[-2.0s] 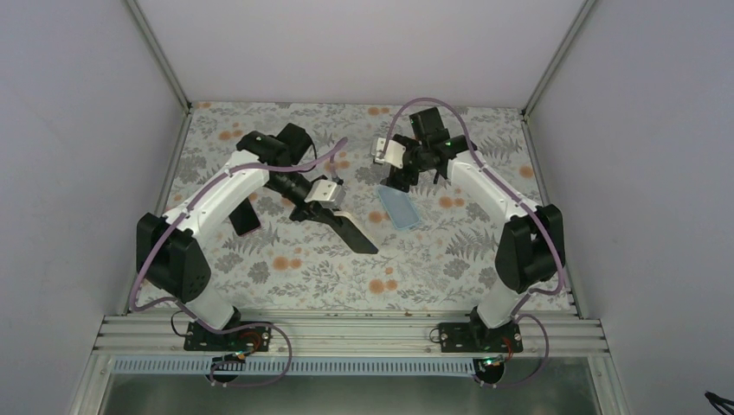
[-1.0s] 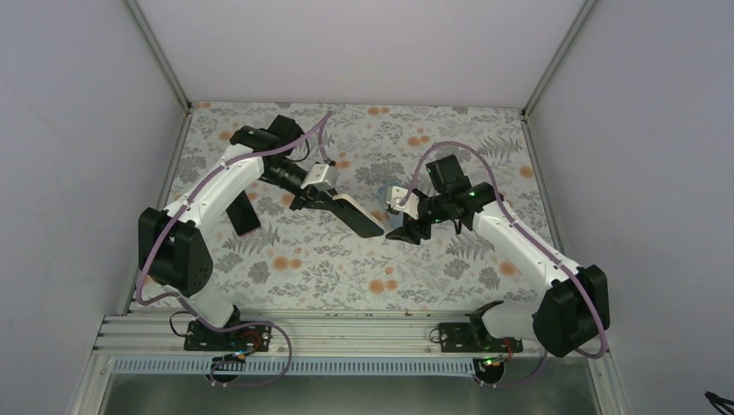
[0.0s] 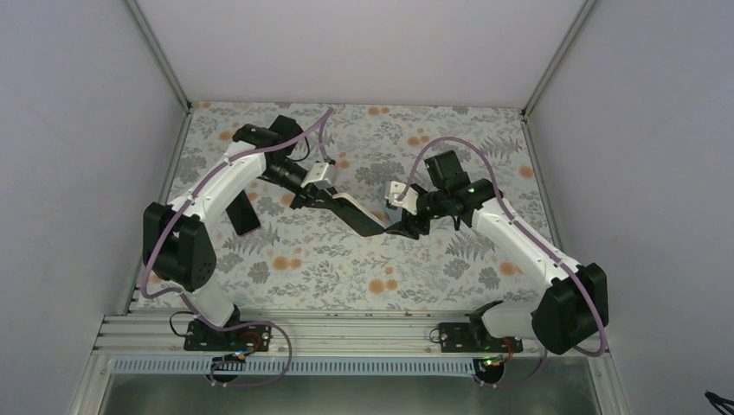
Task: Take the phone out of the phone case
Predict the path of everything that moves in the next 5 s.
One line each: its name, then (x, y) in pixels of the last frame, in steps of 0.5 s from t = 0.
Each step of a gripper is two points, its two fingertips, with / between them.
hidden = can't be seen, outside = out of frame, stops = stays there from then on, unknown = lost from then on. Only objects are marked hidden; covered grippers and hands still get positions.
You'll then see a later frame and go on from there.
black phone with blue edge: (359, 214) (357, 212) (359, 209) (355, 196) (347, 167) (331, 133) (325, 128) (320, 124) (320, 122) (317, 120) (315, 117)
beige phone case: (359, 214) (357, 212) (359, 209) (355, 196) (347, 167) (331, 133) (325, 128) (320, 124) (320, 122) (317, 120) (315, 117)
robot's left gripper: (343, 205)/(342, 209) (343, 204)/(341, 207) (346, 201)/(344, 204) (353, 179)/(350, 196) (332, 139)/(340, 167) (343, 127)/(363, 159) (333, 123)/(359, 153) (322, 130)/(349, 155) (308, 127)/(336, 149) (311, 131)/(338, 152) (305, 127)/(333, 148)
robot's right gripper: (386, 230)/(389, 204) (380, 222)/(383, 198) (367, 215)/(369, 190) (360, 200)/(360, 199) (354, 173)/(355, 172) (339, 143)/(339, 141) (337, 143)/(338, 142) (334, 138)/(335, 137) (333, 137)/(335, 136) (328, 133)/(329, 132) (327, 131)/(328, 130)

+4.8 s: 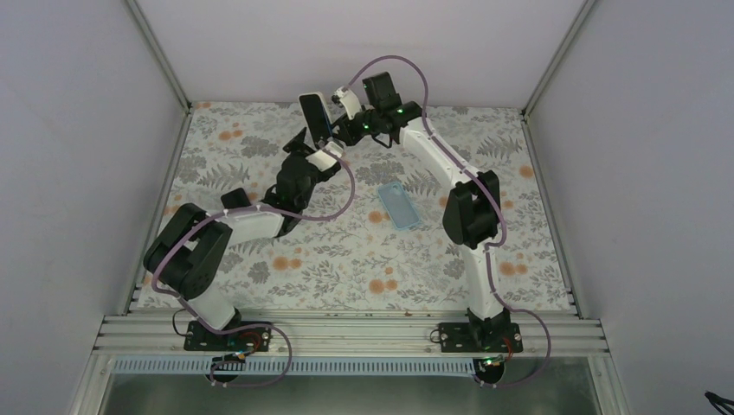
black phone with blue edge: (315, 118) (313, 115) (310, 110) (308, 104) (306, 101) (305, 101) (304, 99) (300, 98) (266, 93) (288, 146) (312, 182)
beige phone case: (315, 118) (313, 115) (311, 110) (310, 104) (308, 101) (308, 101) (307, 99) (313, 99) (361, 124) (408, 148) (429, 194)
robot's left gripper: (305, 128)/(333, 148) (305, 124)/(334, 144) (304, 118)/(330, 138) (305, 115)/(322, 129) (303, 116)/(316, 127) (306, 120)/(313, 127) (303, 118)/(308, 124) (299, 117)/(304, 121) (239, 98)/(242, 98) (290, 171)/(291, 173) (309, 194)/(310, 196)
robot's right gripper: (328, 132)/(329, 131) (326, 130)/(327, 129) (322, 126)/(323, 125) (317, 120)/(319, 119) (313, 118)/(314, 117) (311, 123)/(312, 122) (309, 120)/(310, 119) (312, 116)/(314, 115) (382, 147)/(383, 146) (413, 155)/(415, 154) (438, 208)/(439, 208)

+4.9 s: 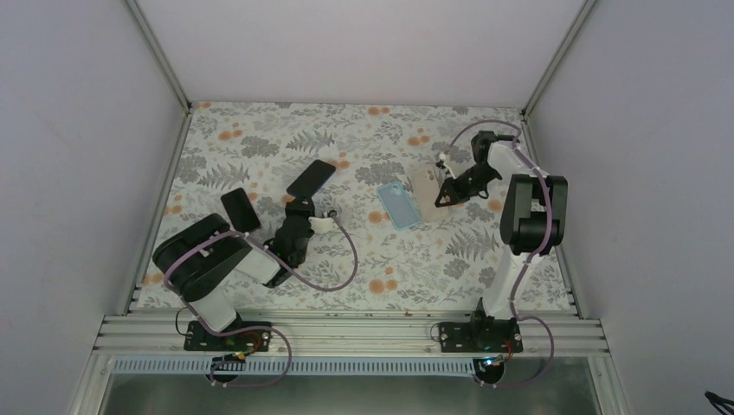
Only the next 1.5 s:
black phone with blue edge: (311, 180) (318, 197) (322, 209) (323, 212)
beige phone case: (428, 193) (436, 200) stops
robot's left gripper: (307, 191)/(307, 192) (312, 194)/(312, 218) (335, 209)/(333, 244) (325, 197)/(328, 234)
robot's right gripper: (438, 205)/(439, 204) (447, 205)/(452, 204) (451, 204)/(475, 196) (450, 179)/(478, 165)

